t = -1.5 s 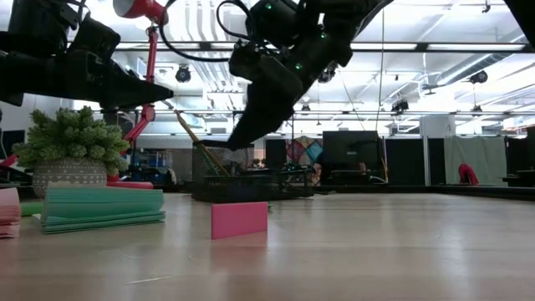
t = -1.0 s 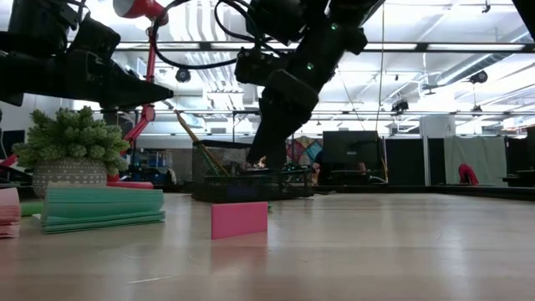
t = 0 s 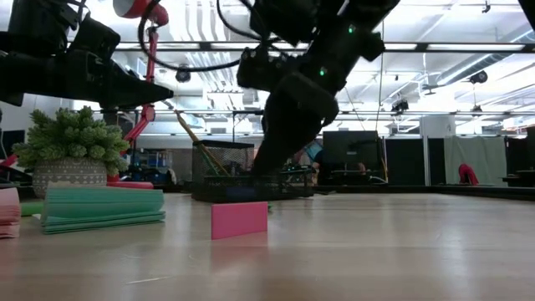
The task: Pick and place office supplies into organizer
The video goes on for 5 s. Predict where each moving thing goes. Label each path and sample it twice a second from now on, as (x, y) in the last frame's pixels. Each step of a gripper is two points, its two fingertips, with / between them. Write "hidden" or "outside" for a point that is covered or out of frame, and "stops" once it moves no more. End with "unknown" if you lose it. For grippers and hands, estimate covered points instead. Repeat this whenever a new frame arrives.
small green item: (250, 207) (250, 207) (250, 207) (250, 207) (251, 206) (250, 191) (244, 169) (243, 168) (239, 171) (241, 187) (242, 191)
robot's right gripper: (254, 178)/(253, 177) (255, 215)/(255, 210) (257, 214)/(257, 212) (261, 215)/(261, 214) (257, 206)/(257, 205) (255, 182)/(254, 182) (246, 159)/(245, 159) (249, 160)/(248, 159) (248, 169)/(247, 167) (244, 167)/(243, 163) (244, 159)/(243, 156)

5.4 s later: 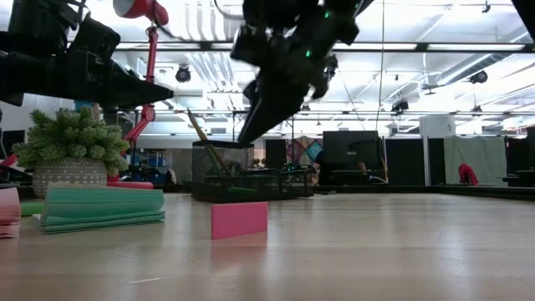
pink eraser: (239, 220) (239, 220) (239, 220) (239, 220) (239, 220) (238, 220) (239, 205) (239, 181) (234, 172) (239, 166) (240, 164)
robot's right gripper: (246, 141)/(243, 141) (278, 142)/(258, 143) (270, 181)/(233, 178) (265, 207)/(232, 203) (258, 208)/(239, 207) (264, 222)/(254, 221) (263, 221)/(262, 220) (253, 178)/(253, 178) (246, 171)/(246, 171) (250, 163)/(250, 163) (250, 163)/(250, 162)

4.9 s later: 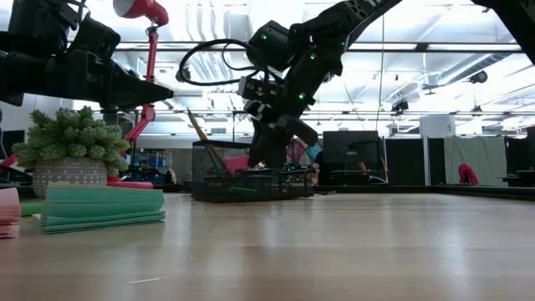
pink eraser: (240, 164) (241, 166) (241, 166) (240, 164) (241, 173) (244, 186) stops
robot's right gripper: (251, 162)/(250, 162) (251, 164)/(251, 164) (252, 165)/(250, 164) (252, 166)/(249, 162) (248, 163)/(246, 161) (250, 164)/(249, 161) (248, 157)/(249, 156) (262, 160)/(266, 162) (284, 151)/(288, 150) (362, 102)/(361, 105) outside/(531, 156)

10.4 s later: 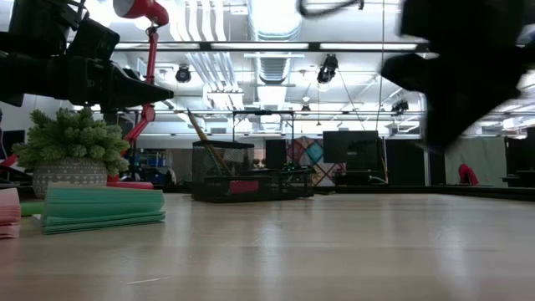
robot's left gripper: (173, 94)/(169, 94) (173, 94)/(169, 94) (173, 94)/(169, 94) (172, 95)/(168, 95) (172, 96)/(168, 96) (172, 96)/(168, 96) (172, 97)/(168, 97) (173, 97)/(168, 97) (173, 96)/(168, 97) (177, 75)/(172, 69) (164, 100)/(161, 85)
robot's right gripper: (438, 155)/(433, 154) (285, 126)/(284, 125) (254, 159)/(254, 157) (242, 173)/(242, 171) (237, 166)/(239, 161) (248, 123)/(251, 122) (313, 39)/(313, 41) (392, 40)/(389, 42) (400, 41)/(399, 42) (396, 29)/(396, 30) (397, 12)/(397, 13)

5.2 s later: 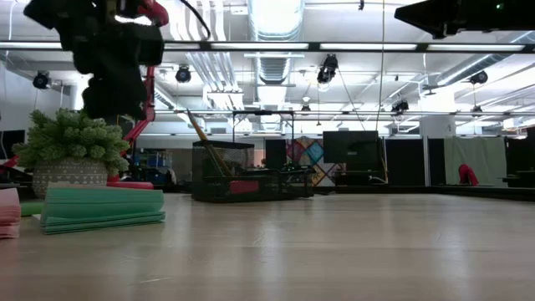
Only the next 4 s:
green-handled scissors: (50, 208) (50, 208) (50, 208) (50, 208) (49, 208) (47, 190) (62, 137) (172, 66) (238, 58)
robot's left gripper: (141, 118)/(143, 102) (62, 180)/(69, 179) (70, 195)/(79, 198) (59, 209)/(69, 213) (55, 216)/(56, 217) (61, 192)/(61, 192) (86, 157)/(87, 157) (214, 58)/(214, 57) (237, 30)/(238, 30)

